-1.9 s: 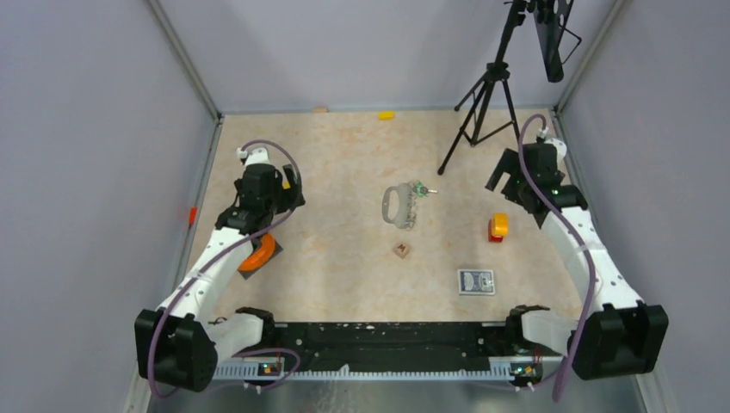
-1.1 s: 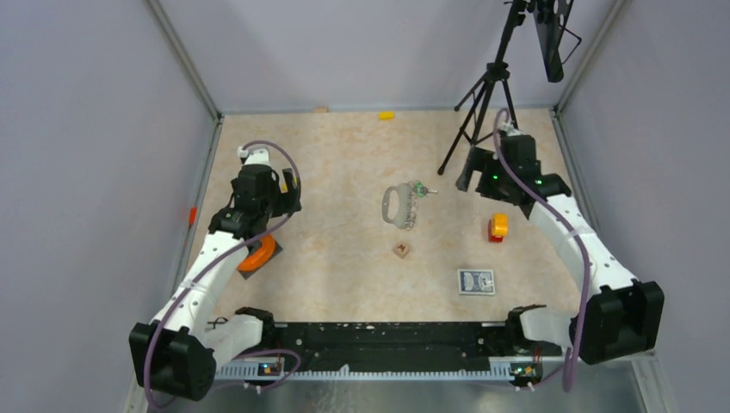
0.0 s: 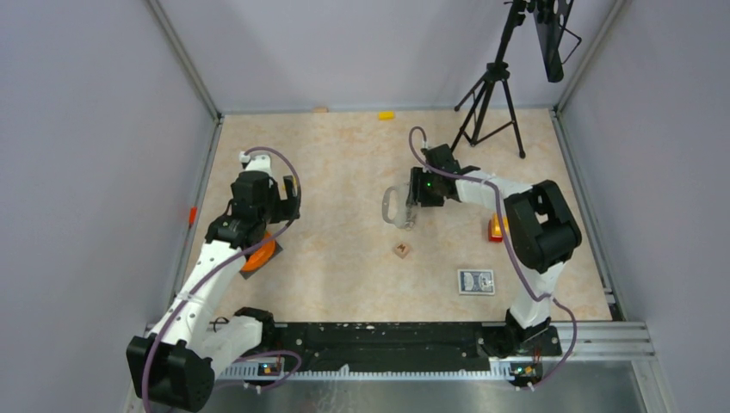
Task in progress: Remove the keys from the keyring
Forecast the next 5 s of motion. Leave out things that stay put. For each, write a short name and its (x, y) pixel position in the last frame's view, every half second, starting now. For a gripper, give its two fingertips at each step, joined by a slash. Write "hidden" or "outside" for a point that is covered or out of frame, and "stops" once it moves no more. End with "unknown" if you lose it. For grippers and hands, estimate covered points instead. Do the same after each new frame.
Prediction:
flat metal keyring holder with small rings: (399, 205) (397, 206) (387, 209) (367, 240) (360, 268) (364, 268) (364, 268) (363, 268) (350, 272) (331, 282) (328, 284)
key with green tag: hidden hidden hidden hidden hidden (386, 243) (386, 242) (386, 242) (381, 246) (366, 258) (363, 260)
robot's left gripper: (259, 207)/(293, 203) (260, 207)/(294, 203) (261, 207)/(295, 203) (261, 208)/(295, 204) (277, 224)/(308, 218) (319, 239)/(346, 239) (348, 259)/(367, 260) (356, 264)/(376, 263) (330, 276)/(353, 271) (311, 285)/(335, 276) (310, 278)/(337, 272)
robot's right gripper: (408, 204)/(420, 205) (408, 209)/(413, 209) (402, 214)/(402, 214) (379, 248)/(379, 248) (366, 271)/(375, 266) (385, 229)/(395, 227) (393, 235)/(402, 233) (397, 235)/(406, 233) (397, 234)/(406, 233) (374, 238)/(381, 236) (369, 248)/(378, 248)

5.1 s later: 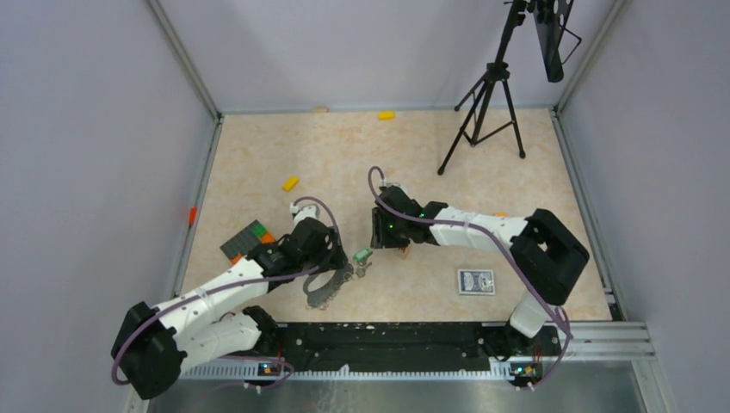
robot's left gripper: (318, 264)/(346, 258) (341, 259)/(360, 257) (351, 257)/(364, 256) (347, 259)/(362, 258) (352, 257)/(362, 258) (354, 258)/(360, 260) (357, 259)/(358, 259) (351, 255)/(359, 257) (343, 262)/(354, 263) (347, 262)/(354, 263) (350, 262)/(350, 262)
robot's right gripper: (374, 244)/(384, 244) (397, 221)/(409, 222) (403, 228)/(415, 228) stops

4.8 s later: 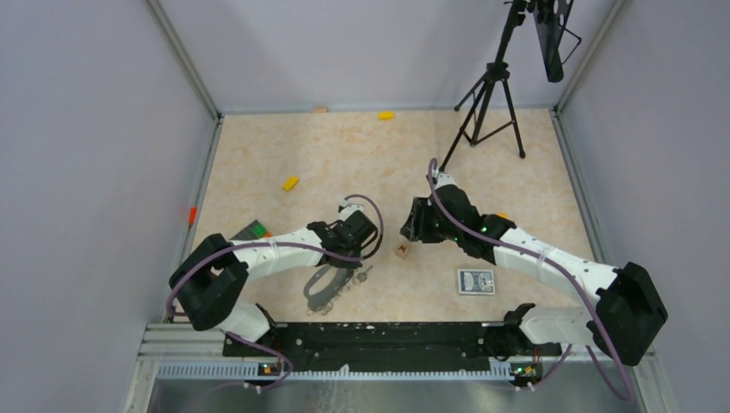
flat metal keyring holder with small rings: (328, 286) (328, 286) (329, 285) (338, 276) (371, 262) (385, 254) (385, 250) (383, 254) (383, 262) (388, 269) (388, 277)
key with green tag: (363, 273) (362, 273) (361, 271) (360, 264) (377, 249) (390, 240) (388, 236) (386, 239) (386, 247) (386, 255) (385, 262)
robot's left gripper: (349, 262)/(352, 262) (350, 262)/(350, 262) (354, 253)/(354, 253) (361, 248)/(361, 248) (376, 245)/(376, 245) (386, 233)/(386, 233) (387, 230)/(387, 230) (388, 234)/(388, 234) (385, 248)/(385, 248) (385, 253)/(385, 253) (384, 259)/(384, 259)
robot's right gripper: (403, 230)/(414, 230) (403, 230)/(414, 230) (402, 229)/(413, 230) (400, 223)/(411, 220) (409, 231)/(419, 218) (409, 250)/(412, 233) (402, 247)/(406, 230) (398, 251)/(402, 229) (397, 264)/(399, 239) (396, 270)/(395, 246) (395, 270)/(394, 251)

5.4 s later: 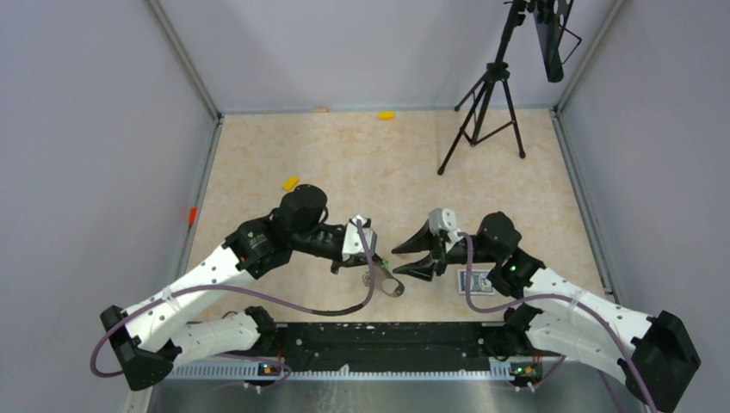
flat metal keyring holder with small rings: (384, 281) (383, 280) (380, 283) (379, 280) (381, 279) (390, 274) (397, 268) (398, 266) (397, 271) (397, 272) (396, 263)
key with green tag: (384, 266) (384, 266) (384, 268) (383, 267) (385, 261) (392, 253) (399, 249) stops
robot's left gripper: (383, 263)/(383, 263) (383, 263)/(383, 263) (383, 263)/(383, 263) (383, 262)/(383, 262) (382, 259)/(382, 259) (380, 255)/(380, 258) (377, 246)/(378, 266) (386, 249)/(387, 267) (393, 253)/(393, 270) (397, 255)/(397, 266) (397, 259)/(397, 263)
robot's right gripper: (393, 268)/(392, 253) (391, 266)/(391, 250) (383, 279)/(381, 260) (380, 269)/(380, 269) (385, 267)/(385, 267) (388, 257)/(388, 257) (405, 253)/(405, 253) (407, 257)/(407, 257) (403, 255)/(403, 255) stops

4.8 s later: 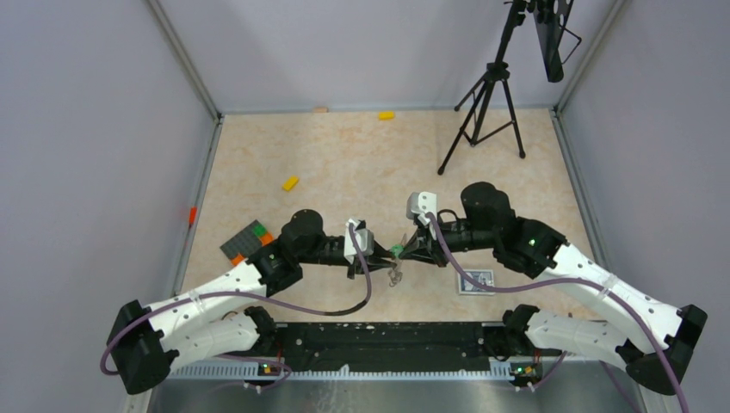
flat metal keyring holder with small rings: (396, 264) (397, 261) (393, 262) (395, 270) (404, 280) (404, 280) (397, 274) (386, 265) (393, 259) (405, 255) (393, 255)
key with green tag: (397, 250) (399, 251) (402, 253) (401, 253) (401, 251) (400, 252) (399, 253) (400, 248) (401, 236) (401, 228) (398, 227)
robot's left gripper: (397, 258)/(397, 264) (396, 258)/(396, 258) (392, 262)/(392, 262) (394, 271)/(394, 271) (398, 265)/(398, 271) (399, 266)/(399, 266) (393, 262)/(393, 262) (388, 250)/(388, 250) (390, 236)/(390, 236) (394, 232)/(394, 232) (400, 234)/(400, 234)
robot's right gripper: (399, 255)/(399, 255) (401, 256)/(401, 256) (406, 256)/(406, 256) (405, 257)/(405, 257) (404, 256)/(404, 256) (403, 256)/(403, 256) (403, 258)/(403, 258) (404, 252)/(404, 252) (405, 231)/(405, 231) (403, 220)/(403, 220) (398, 219)/(397, 217)

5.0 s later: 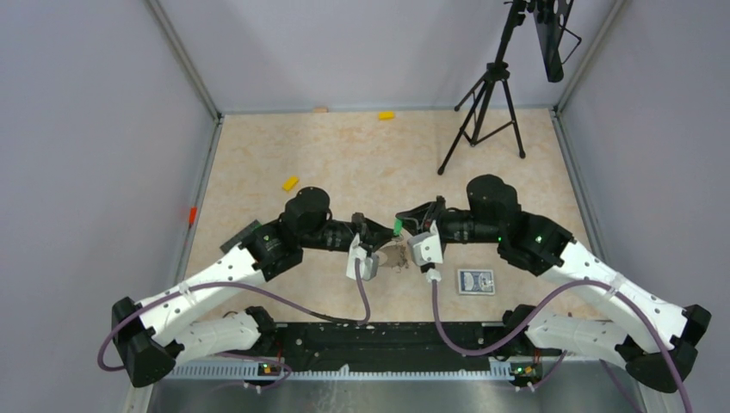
flat metal keyring holder with small rings: (392, 256) (395, 264) (394, 259) (393, 251) (403, 249) (406, 245) (415, 222) (425, 198) (428, 183) (412, 196) (413, 203)
key with green tag: (398, 227) (400, 245) (399, 240) (397, 232) (396, 235) (396, 234) (401, 223) (406, 212) (408, 207) (394, 210) (394, 218)
robot's left gripper: (400, 235)/(400, 235) (401, 244)/(401, 244) (402, 244)/(402, 244) (400, 228)/(400, 228) (400, 226)/(400, 226) (399, 224)/(399, 224) (396, 222)/(396, 222) (380, 227)/(387, 247) (376, 214)/(389, 245) (376, 183)/(393, 222) (382, 181)/(398, 218)
robot's right gripper: (397, 220)/(396, 217) (388, 221)/(387, 211) (404, 214)/(407, 201) (407, 248)/(415, 229) (399, 258)/(407, 233) (397, 249)/(402, 235) (399, 233)/(399, 233) (416, 183)/(416, 183) (422, 185)/(422, 185) (404, 195)/(404, 195) (410, 197)/(410, 197)

